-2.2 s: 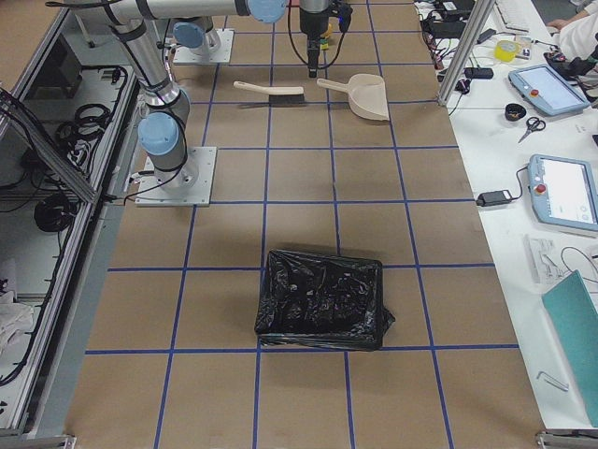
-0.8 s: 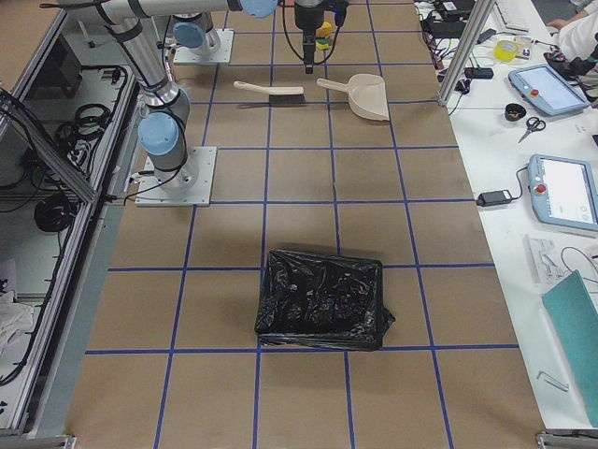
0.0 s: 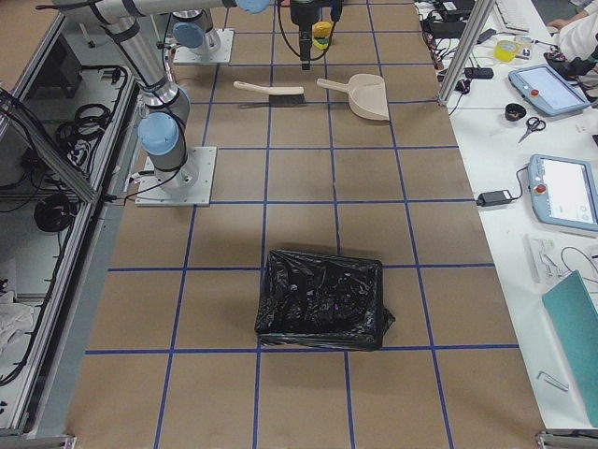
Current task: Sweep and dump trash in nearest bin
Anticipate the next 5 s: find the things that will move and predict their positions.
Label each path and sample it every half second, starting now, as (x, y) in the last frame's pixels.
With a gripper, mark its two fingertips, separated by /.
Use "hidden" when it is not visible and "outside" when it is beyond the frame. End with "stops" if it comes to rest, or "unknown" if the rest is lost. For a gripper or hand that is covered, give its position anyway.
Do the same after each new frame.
beige dustpan: (363, 95) (363, 95) (363, 95) (363, 95) (363, 95) (363, 95) (363, 95) (364, 92) (359, 63) (352, 27) (341, 8)
robot's left gripper: outside outside (339, 3)/(339, 14) (362, 28)/(362, 37) (367, 60)/(368, 71) (342, 77)/(341, 89) (333, 83)/(333, 93) (332, 83)/(331, 88) (339, 57)/(337, 61) (329, 6)/(325, 9) outside
robot's right gripper: (307, 50)/(306, 68) (312, 54)/(312, 73) (315, 56)/(315, 74) (315, 55)/(315, 73) (310, 61)/(311, 79) (306, 67)/(307, 85) (301, 68)/(303, 86) (302, 66)/(304, 84) (295, 56)/(296, 74) (273, 58)/(274, 73) (261, 67)/(260, 81)

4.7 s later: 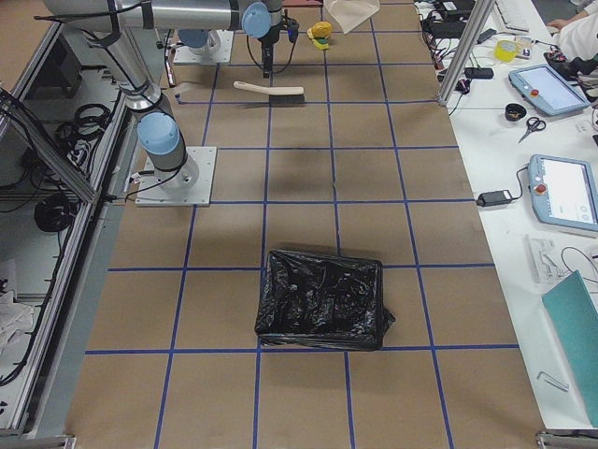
beige hand brush: (275, 92) (275, 92) (275, 92) (275, 92) (275, 92) (275, 92) (275, 92) (279, 88) (292, 75) (305, 61) (309, 54)
beige dustpan: (349, 9) (335, 6) (322, 3) (311, 0) (311, 2) (311, 3) (310, 4) (311, 5) (313, 7) stops
robot's right gripper: (265, 63)/(266, 77) (259, 69)/(257, 83) (254, 76)/(251, 88) (250, 84)/(247, 96) (249, 83)/(247, 95) (249, 86)/(248, 93) (248, 87)/(247, 92) (250, 85)/(249, 89) (266, 61)/(265, 65) (280, 53)/(279, 57) (286, 44)/(285, 48)

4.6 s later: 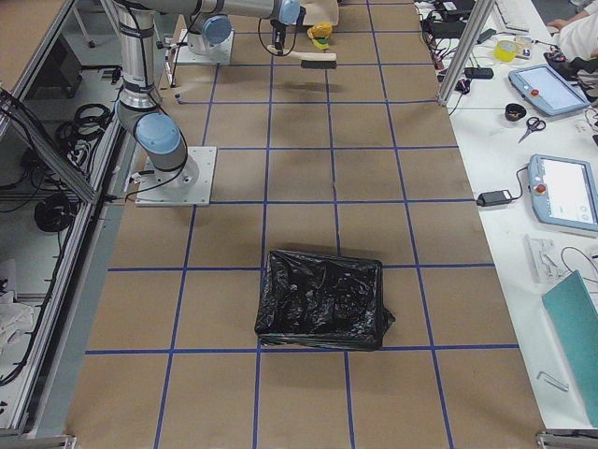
beige hand brush: (307, 58) (309, 53) (311, 47) (313, 42) (308, 37) (307, 30) (307, 23) (307, 15) (314, 16) (320, 20) (308, 30)
small bread piece: (312, 33) (312, 32) (312, 32) (312, 31) (311, 25) hidden hidden hidden hidden (310, 13) (310, 14)
robot's right gripper: (281, 52)/(280, 56) (287, 42)/(286, 46) (288, 36)/(286, 40) (290, 35)/(289, 39) (285, 35)/(285, 39) (282, 28)/(282, 33) (283, 23)/(283, 28) (283, 14)/(282, 19) (289, 7)/(288, 12) (294, 16)/(293, 21) (283, 28)/(283, 32)

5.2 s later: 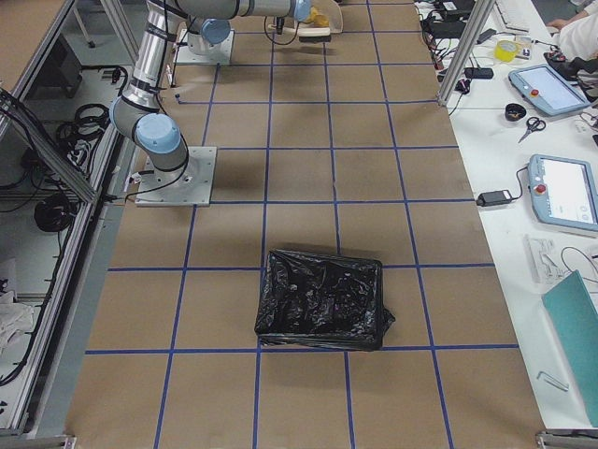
beige hand brush: (305, 33) (303, 27) (301, 22) (299, 16) (295, 12) (291, 7) (293, 5) (304, 6) (314, 7) (323, 36) (331, 67)
robot's right gripper: (280, 30)/(279, 34) (280, 28)/(279, 32) (281, 21)/(280, 26) (277, 12)/(276, 17) (271, 11)/(270, 16) (264, 3)/(263, 8) outside outside (285, 1)/(284, 6) (312, 20)/(312, 26) (312, 63)/(312, 68)

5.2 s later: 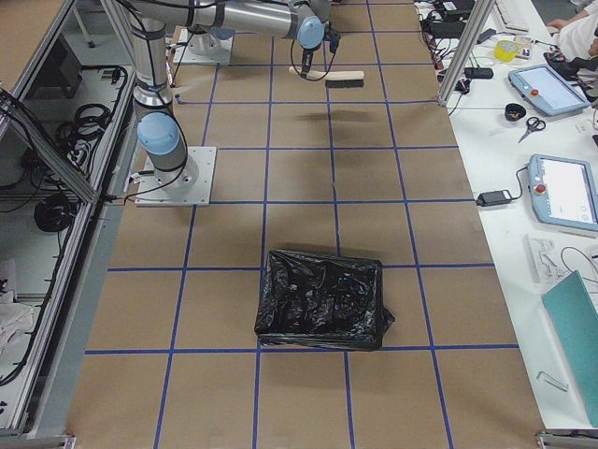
beige hand brush: (334, 77) (318, 82) (302, 87) (292, 90) (288, 90) (284, 91) (282, 91) stops
beige dustpan: (313, 7) hidden hidden hidden hidden hidden hidden hidden hidden hidden (383, 6)
robot's right gripper: (303, 72)/(303, 76) (279, 92)/(278, 97) (267, 86)/(267, 91) (264, 87)/(264, 92) (260, 87)/(260, 91) (256, 87)/(255, 91) (253, 89)/(252, 94) (253, 88)/(252, 92) (254, 86)/(253, 91) (260, 77)/(259, 86) (271, 67)/(271, 81)

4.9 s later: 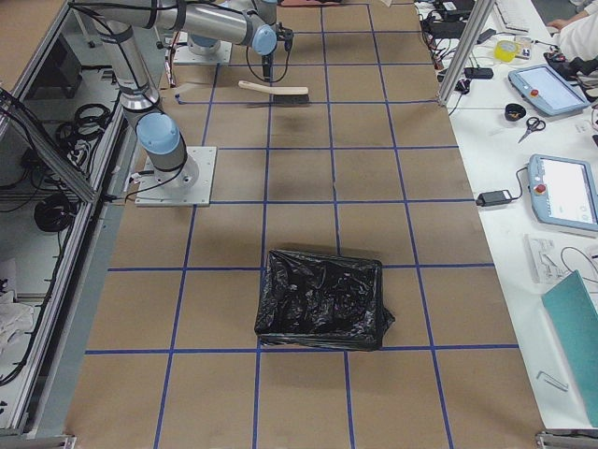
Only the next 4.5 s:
beige dustpan: (384, 0) (378, 23) (372, 46) (366, 68) (359, 86) (357, 94) stops
robot's left gripper: outside (345, 2)/(345, 5) (343, 31)/(343, 35) (333, 60)/(333, 64) (326, 78)/(325, 83) (325, 83)/(325, 88) (329, 84)/(329, 89) (330, 84)/(330, 90) (330, 61)/(330, 74) (306, 30)/(305, 44)
robot's right gripper: (268, 69)/(267, 81) (286, 66)/(286, 82) (300, 47)/(301, 64) (301, 42)/(303, 59) (302, 50)/(303, 68) (299, 53)/(302, 71) (303, 58)/(305, 75) (307, 64)/(308, 83) (310, 64)/(313, 82) (312, 64)/(316, 82)

